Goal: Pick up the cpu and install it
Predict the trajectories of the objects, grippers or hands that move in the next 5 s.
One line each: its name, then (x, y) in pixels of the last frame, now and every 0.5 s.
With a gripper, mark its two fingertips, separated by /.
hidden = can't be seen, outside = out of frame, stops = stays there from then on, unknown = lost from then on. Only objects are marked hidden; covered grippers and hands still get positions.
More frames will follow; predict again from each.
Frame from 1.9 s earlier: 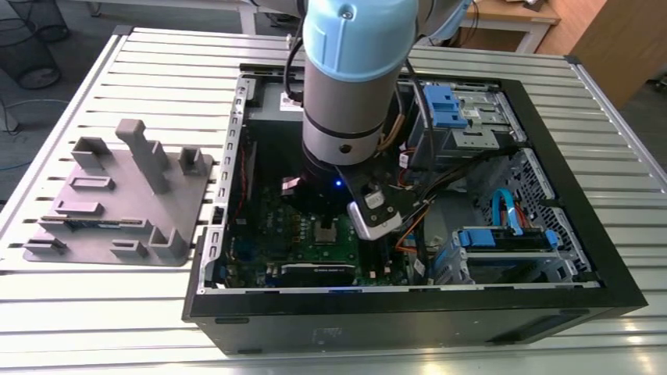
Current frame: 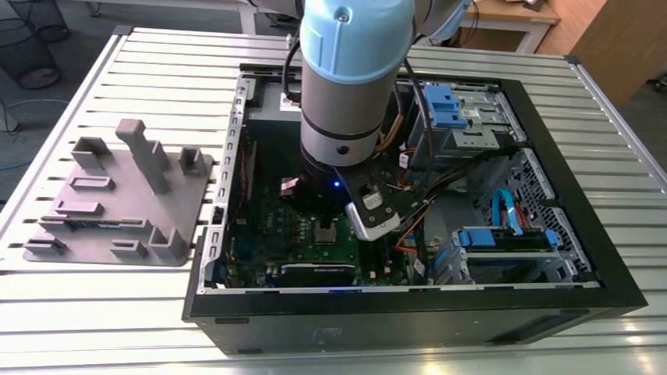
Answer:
gripper: (330, 228)/(330, 228) (335, 228)/(335, 228) (345, 228)/(344, 228) (350, 228)/(349, 228) (350, 228)/(349, 228) (350, 228)/(350, 228) (349, 228)/(349, 228) (349, 228)/(348, 228) (348, 228)/(348, 228) (349, 226)/(349, 226) (352, 222)/(351, 222)

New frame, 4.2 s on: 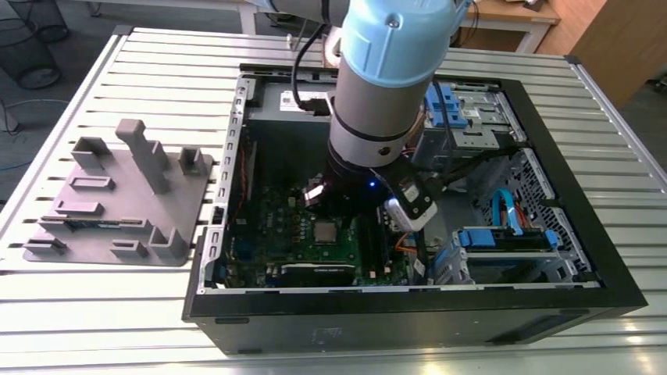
gripper: (348, 227)/(348, 228) (350, 224)/(350, 224) (353, 219)/(352, 220) (353, 214)/(353, 214) (353, 208)/(353, 208) (354, 204)/(354, 204) (358, 203)/(357, 203) (358, 201)/(357, 201) stops

